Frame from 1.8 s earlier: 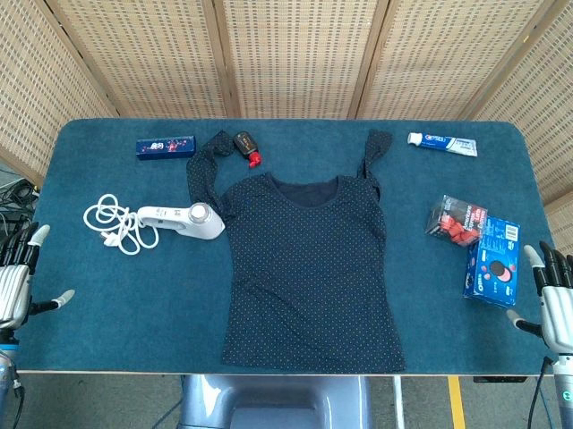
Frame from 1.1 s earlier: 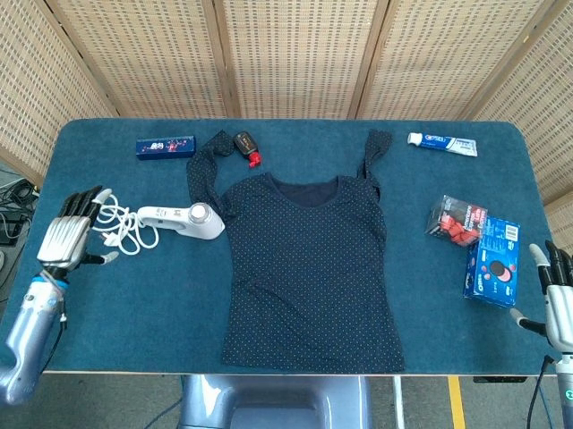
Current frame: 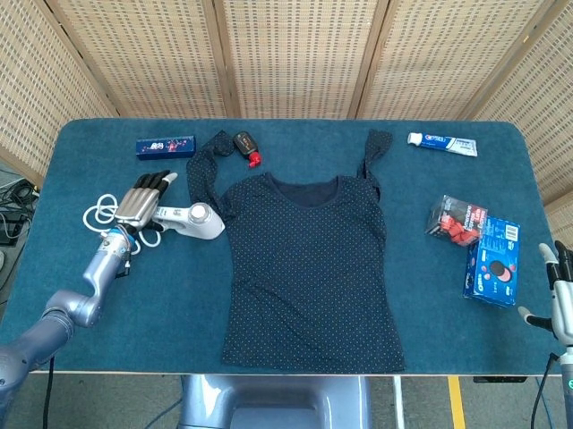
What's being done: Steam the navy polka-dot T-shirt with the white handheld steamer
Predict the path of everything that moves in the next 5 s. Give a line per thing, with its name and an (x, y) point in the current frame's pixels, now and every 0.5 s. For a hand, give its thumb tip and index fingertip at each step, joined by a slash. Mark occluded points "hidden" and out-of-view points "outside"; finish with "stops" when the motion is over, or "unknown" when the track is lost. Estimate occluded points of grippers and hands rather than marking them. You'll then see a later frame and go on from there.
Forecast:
white handheld steamer: (177, 221) (177, 219) (179, 216) (181, 212) (198, 215) (255, 244) (293, 281) (300, 304) (298, 320) (277, 318) (262, 305)
left robot hand: (170, 226)/(176, 175) (176, 223)/(180, 171) (180, 219)/(184, 185) (182, 216)/(186, 189) (194, 219)/(203, 193) (251, 246)/(266, 229) (293, 275)/(308, 273) (301, 298)/(315, 300) (298, 315)/(312, 319) (276, 313)/(289, 318) (263, 301)/(277, 304)
right robot hand: (520, 308)/(541, 245) (519, 308)/(540, 245) (519, 309)/(539, 246) (518, 309)/(538, 246) (516, 309)/(536, 246) (520, 309)/(542, 245) (526, 307)/(552, 244) stops

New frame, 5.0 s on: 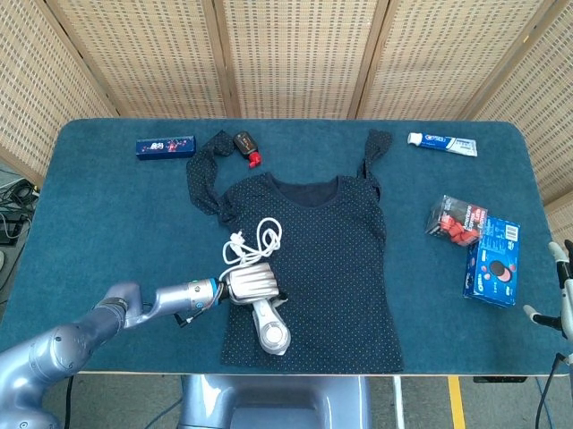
white handheld steamer: (262, 305) (279, 321) (269, 299) (260, 282) (261, 291) (267, 306) (256, 289) (249, 256) (275, 256) (283, 271) (279, 291)
left robot hand: (263, 301)/(277, 304) (279, 314)/(293, 318) (269, 294)/(282, 295) (261, 279)/(273, 278) (260, 287)/(274, 286) (266, 301)/(280, 300) (255, 284)/(268, 281) (248, 252)/(260, 245) (275, 252)/(287, 245) (283, 267)/(294, 262) (279, 286)/(292, 284)

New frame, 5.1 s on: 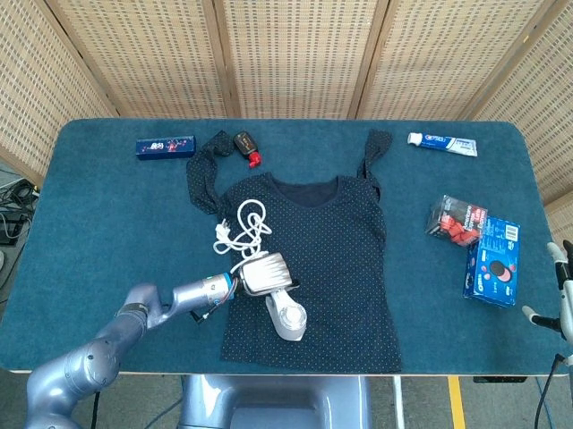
white handheld steamer: (278, 295) (264, 270) (271, 282) (278, 295) (270, 284) (252, 259) (253, 257) (268, 275) (272, 289) (263, 297) (252, 298)
left robot hand: (278, 290)/(291, 289) (264, 266)/(278, 262) (271, 278)/(285, 275) (279, 291)/(293, 290) (270, 280)/(284, 278) (252, 255)/(265, 250) (253, 252)/(265, 248) (267, 271)/(280, 268) (272, 285)/(286, 282) (264, 292)/(277, 291) (252, 293)/(266, 293)

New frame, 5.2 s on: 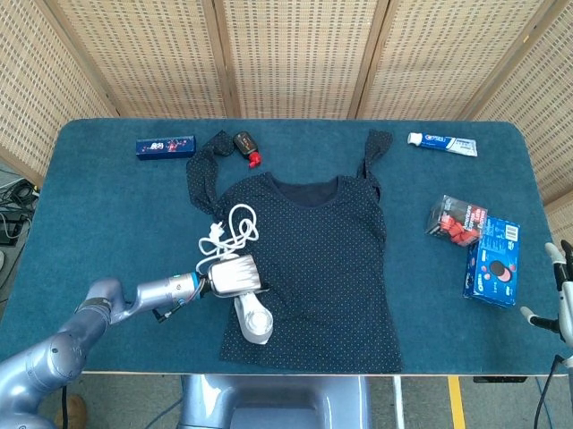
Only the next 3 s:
white handheld steamer: (246, 297) (209, 215) (155, 195) (151, 209) (155, 226) (156, 239) (156, 239)
left robot hand: (246, 291)/(261, 291) (204, 215)/(218, 200) (149, 201)/(157, 178) (148, 217)/(153, 191) (153, 234)/(160, 202) (150, 246)/(165, 196) (141, 251)/(153, 193)
right robot hand: (523, 308)/(547, 244) (520, 309)/(543, 245) (512, 310)/(531, 246) (509, 311)/(527, 247) (508, 311)/(526, 247) (505, 312)/(523, 248) (502, 315)/(519, 248)

